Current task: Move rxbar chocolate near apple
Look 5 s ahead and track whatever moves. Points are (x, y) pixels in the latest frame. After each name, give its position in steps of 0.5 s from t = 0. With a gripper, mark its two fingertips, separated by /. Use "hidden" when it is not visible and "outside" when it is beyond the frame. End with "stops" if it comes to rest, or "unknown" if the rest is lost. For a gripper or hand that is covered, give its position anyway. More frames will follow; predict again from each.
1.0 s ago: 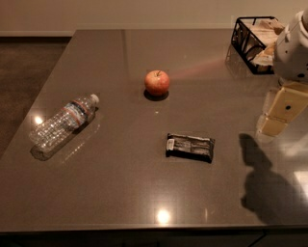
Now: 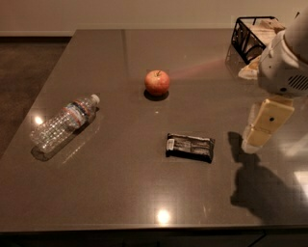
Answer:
black chocolate RXBAR: (190, 147) (190, 147) (190, 147) (190, 147) (190, 147) (190, 145) (191, 138) (196, 119) (197, 107) (194, 104) (192, 103)
robot gripper: (248, 150)/(240, 74) (234, 161)/(227, 89) (220, 168)/(215, 100) (209, 165)/(204, 111) (197, 162)/(193, 123) (190, 157)/(186, 130) (191, 147)/(187, 127) (194, 128)/(192, 109) (194, 114)/(193, 97) (190, 111)/(190, 94) (188, 110)/(188, 93)

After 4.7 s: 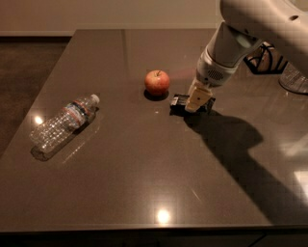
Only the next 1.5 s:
robot gripper: (189, 110)/(189, 94) (188, 110)/(188, 93) (187, 114)/(189, 87) (186, 118)/(192, 82)

